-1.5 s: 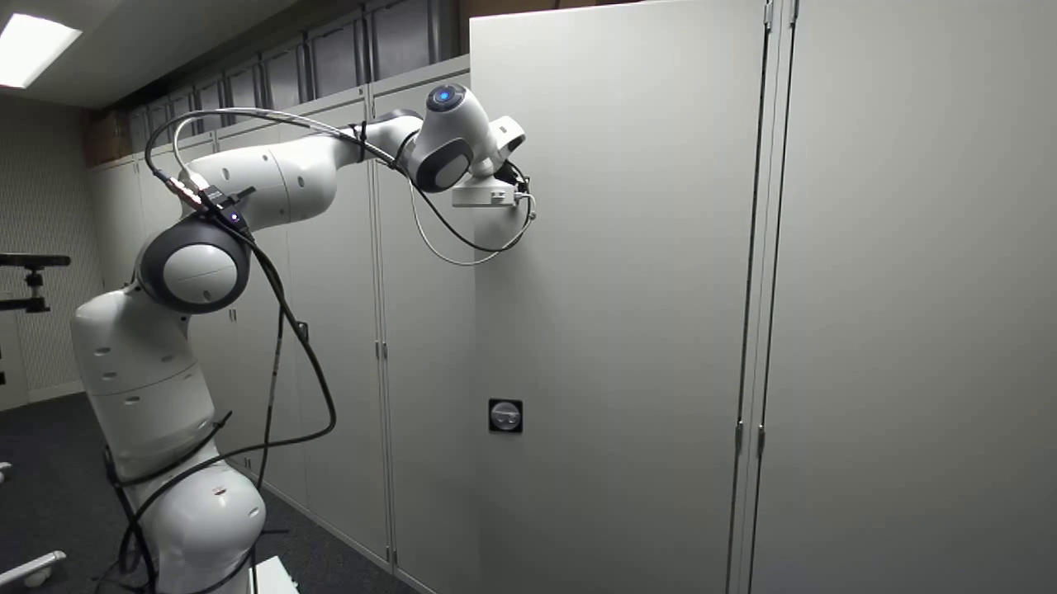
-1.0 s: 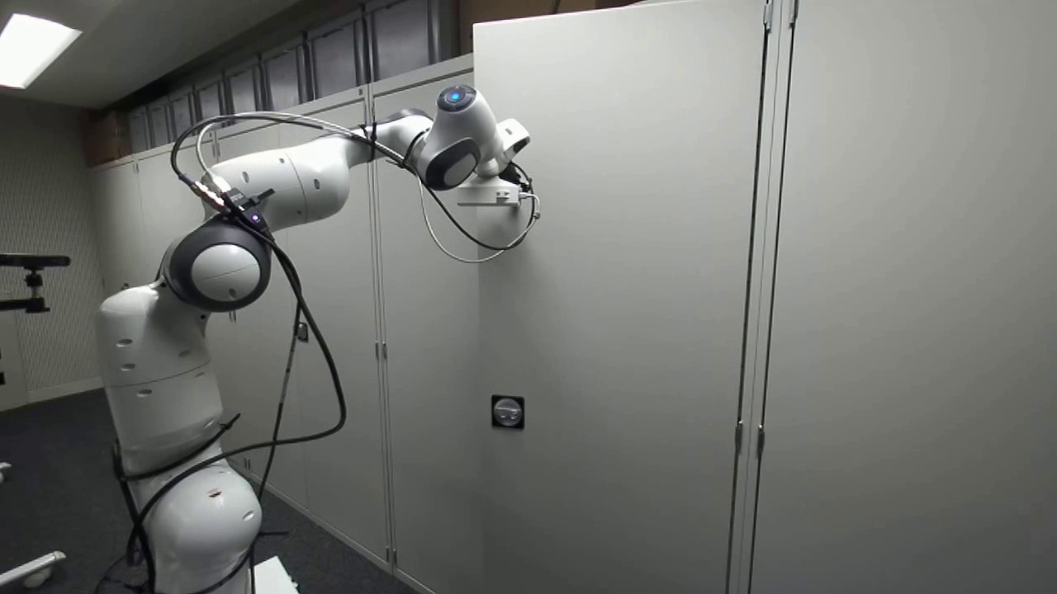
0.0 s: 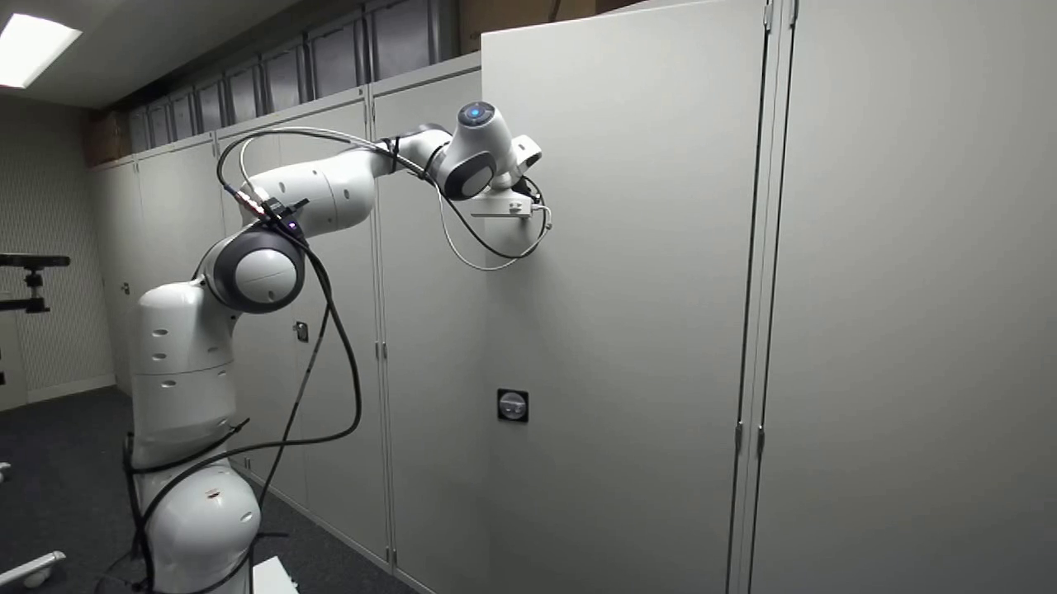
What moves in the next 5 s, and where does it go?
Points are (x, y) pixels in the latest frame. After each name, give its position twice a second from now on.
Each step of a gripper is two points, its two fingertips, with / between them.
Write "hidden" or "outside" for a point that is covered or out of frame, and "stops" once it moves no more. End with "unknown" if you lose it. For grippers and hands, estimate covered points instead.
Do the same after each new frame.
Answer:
gripper: (527, 218)/(527, 218) (529, 226)/(529, 226) (529, 227)/(529, 227) (529, 227)/(528, 227) (529, 227)/(529, 227) (527, 231)/(526, 231) (523, 244)/(523, 244) (525, 250)/(524, 250) stops

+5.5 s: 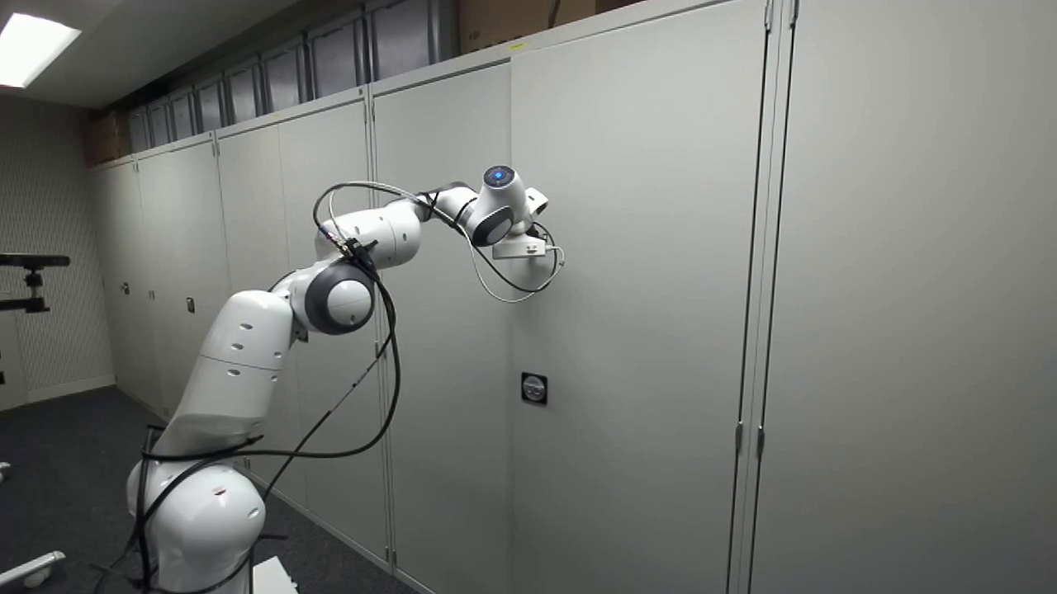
gripper: (533, 256)/(533, 256) (535, 258)/(534, 258) (535, 258)/(534, 258) (535, 258)/(535, 258) (535, 258)/(535, 258) (535, 258)/(535, 258) (535, 251)/(535, 251) (533, 240)/(533, 241) (524, 236)/(523, 236) (515, 242)/(515, 242) (504, 262)/(504, 262)

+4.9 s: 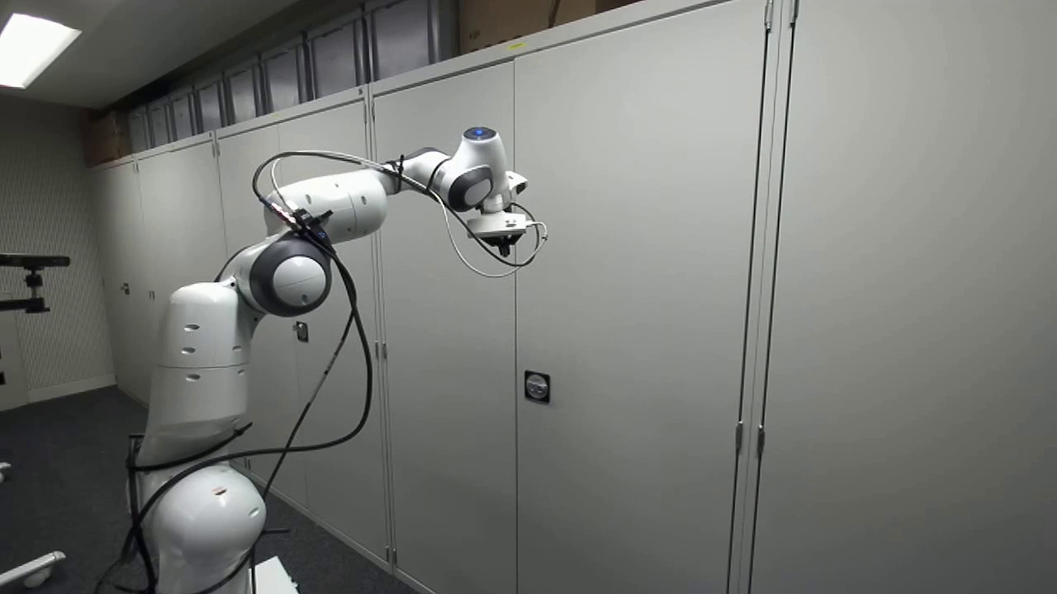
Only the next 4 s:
gripper: (508, 256)/(508, 256) (493, 278)/(493, 278) (470, 310)/(470, 310) (447, 328)/(447, 328) (434, 349)/(433, 349) (433, 369)/(433, 369) (438, 379)/(437, 379) (448, 382)/(433, 377) (460, 375)/(430, 368)

